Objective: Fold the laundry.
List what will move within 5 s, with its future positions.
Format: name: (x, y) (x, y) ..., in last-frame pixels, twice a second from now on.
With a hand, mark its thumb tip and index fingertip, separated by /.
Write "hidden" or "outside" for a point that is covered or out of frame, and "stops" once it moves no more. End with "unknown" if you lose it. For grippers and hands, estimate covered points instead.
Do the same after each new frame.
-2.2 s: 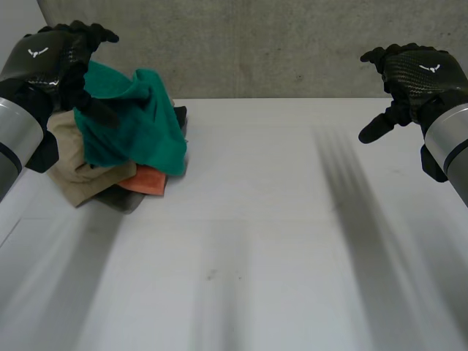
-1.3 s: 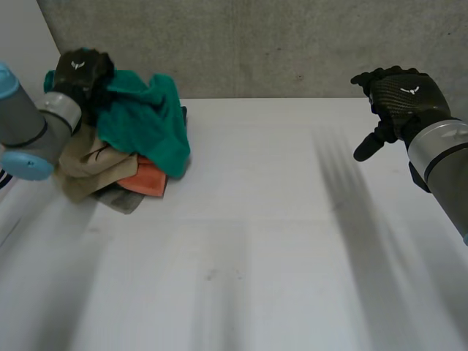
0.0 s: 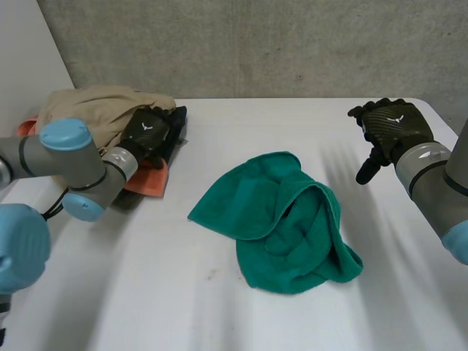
green towel: (279, 222) (279, 222) (279, 222) (280, 222) (292, 210) (297, 142) (258, 90) (233, 143) (238, 197) stops
khaki shorts: (99, 137) (55, 130) (47, 132) (53, 135) stops
orange towel: (101, 144) (68, 134) (61, 137) (66, 142) (66, 142) hidden (66, 142) stops
black garment: (127, 148) (93, 141) (84, 143) (88, 146) stops
olive-grey garment: (130, 171) (101, 168) hidden hidden (94, 170) stops
left robot hand: (159, 166)/(173, 117) (111, 155)/(119, 115) (139, 163)/(150, 113) (218, 197)/(228, 149) (272, 203)/(278, 175) (231, 100)/(239, 78) (197, 69)/(210, 45) (186, 183)/(207, 137) (161, 232)/(187, 174) (146, 242)/(173, 195) (154, 227)/(177, 186)
right robot hand: (361, 181)/(350, 114) (356, 188)/(344, 124) (361, 206)/(343, 141) (357, 233)/(342, 179) (355, 230)/(349, 194) (377, 117)/(364, 88) (366, 64)/(353, 38) (350, 167)/(333, 140) (356, 214)/(338, 188) (358, 217)/(341, 192) (357, 222)/(340, 196)

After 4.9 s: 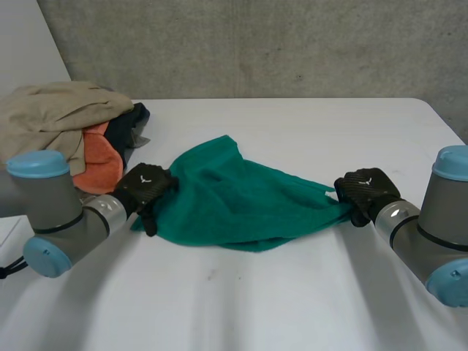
green towel: (238, 197) (250, 196) (284, 135) (291, 88) (265, 118) (285, 168) (284, 167) (282, 166) (284, 184) (288, 207) (282, 202)
left robot hand: (151, 233)/(176, 187) (164, 200)/(180, 179) (101, 82)/(108, 60) (123, 15)/(132, 3) (142, 139)/(152, 118) (136, 167)/(146, 143) (137, 163)/(148, 141) (137, 160)/(148, 139) (136, 172)/(148, 150) (136, 188)/(148, 164) (148, 172)/(159, 115)
right robot hand: (357, 222)/(339, 196) (359, 221)/(341, 195) (465, 73)/(450, 45) (453, 31)/(446, 11) (395, 140)/(378, 117) (394, 203)/(380, 161) (401, 200)/(385, 169) (401, 189)/(387, 170) (415, 184)/(399, 164) (433, 180)/(413, 157) (407, 156)/(390, 105)

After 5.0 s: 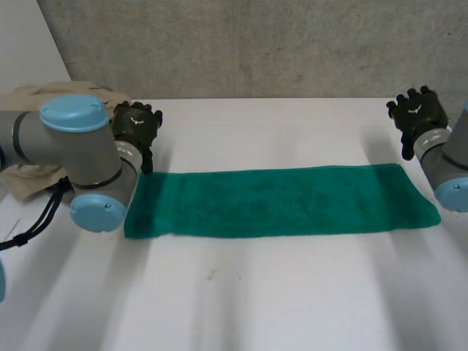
green towel: (282, 202) (282, 202) (333, 209) (278, 209) (278, 209) (252, 211) (244, 215) (242, 218) (244, 216) (265, 202) (380, 145)
left robot hand: (148, 172)/(159, 115) (150, 205)/(165, 142) (146, 201)/(163, 134) (143, 206)/(161, 137) (179, 201)/(203, 129) (177, 198)/(198, 125) (201, 174)/(219, 98) (217, 254)/(216, 197) (260, 204)/(312, 132) (261, 204)/(315, 133) (264, 196)/(322, 121)
right robot hand: (407, 156)/(390, 105) (431, 229)/(409, 189) outside (208, 245)/(192, 225) (348, 236)/(324, 191) (241, 239)/(221, 215) (271, 203)/(248, 132) (282, 234)/(264, 183) (292, 251)/(281, 190) (298, 207)/(290, 167) (411, 143)/(401, 121)

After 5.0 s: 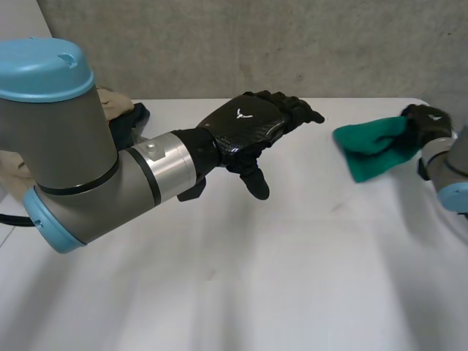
green towel: (380, 145) (432, 144) (437, 151) stops
khaki shorts: (53, 135) (53, 135) (53, 135) (54, 134) (78, 142) (178, 187) (236, 214) (235, 208) (239, 197) (247, 149) (257, 111)
left robot hand: (264, 196)/(322, 121) (268, 200)/(327, 124) (238, 182)/(288, 104) (95, 99)/(106, 29) (85, 120)/(97, 87) (188, 180)/(214, 127) (236, 243)/(260, 177) (210, 256)/(216, 203) (183, 194)/(190, 163) (155, 161)/(168, 132) outside
right robot hand: (411, 143)/(401, 121) outside outside (367, 196)/(332, 134) (378, 242)/(340, 182) (382, 225)/(356, 160) (362, 239)/(344, 183) (340, 247)/(323, 214) (365, 176)/(348, 151) (379, 84)/(365, 69) (375, 74)/(361, 64)

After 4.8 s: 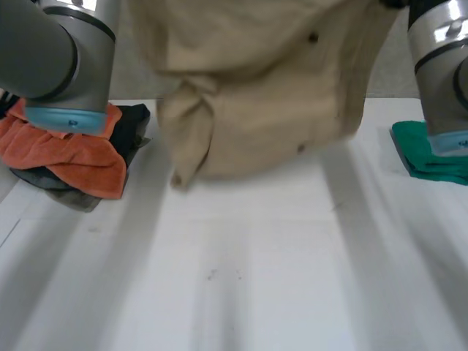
khaki shorts: (257, 77) (258, 179) (259, 237) (259, 256) (258, 256) (252, 254) (251, 251) (252, 257) (260, 231) (261, 206) (260, 200)
left robot hand: outside (172, 227)/(191, 195) (161, 304)/(201, 242) (166, 234)/(187, 201) (173, 223)/(185, 205) (151, 252)/(167, 224) (169, 321)/(192, 286) (175, 349)/(192, 327) (181, 237)/(196, 213) (186, 159)/(201, 116) (188, 168)/(205, 107)
right robot hand: (388, 4)/(377, 0) (353, 210)/(332, 187) (374, 264)/(346, 241) (379, 280)/(350, 260) (377, 280)/(348, 258) (368, 277)/(335, 249) (366, 267)/(339, 239) (383, 289)/(354, 263) (370, 233)/(346, 207) (342, 178)/(323, 136) (347, 204)/(336, 178)

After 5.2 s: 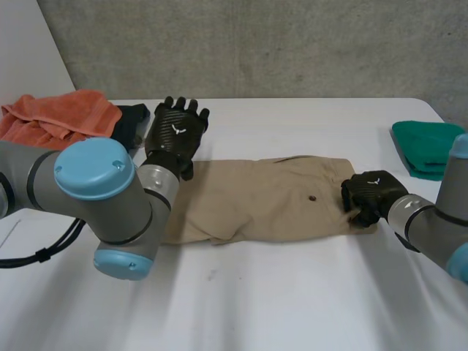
khaki shorts: (260, 200) (270, 198) (246, 215) (240, 219) (240, 219) (237, 217) (282, 198) (358, 166) (435, 135) (433, 136) (431, 138)
left robot hand: (188, 177)/(205, 112) (171, 170)/(187, 96) (159, 159)/(172, 81) (180, 163)/(195, 87) (208, 172)/(227, 99) (239, 184)/(278, 112) (254, 183)/(303, 109) (258, 173)/(308, 97) (261, 164)/(313, 84) (183, 151)/(218, 82) (104, 137)/(123, 79)
right robot hand: (352, 221)/(346, 206) (293, 196)/(272, 170) (237, 219)/(190, 164) (256, 219)/(212, 156) (294, 211)/(261, 146) (277, 232)/(253, 184) outside outside outside outside outside

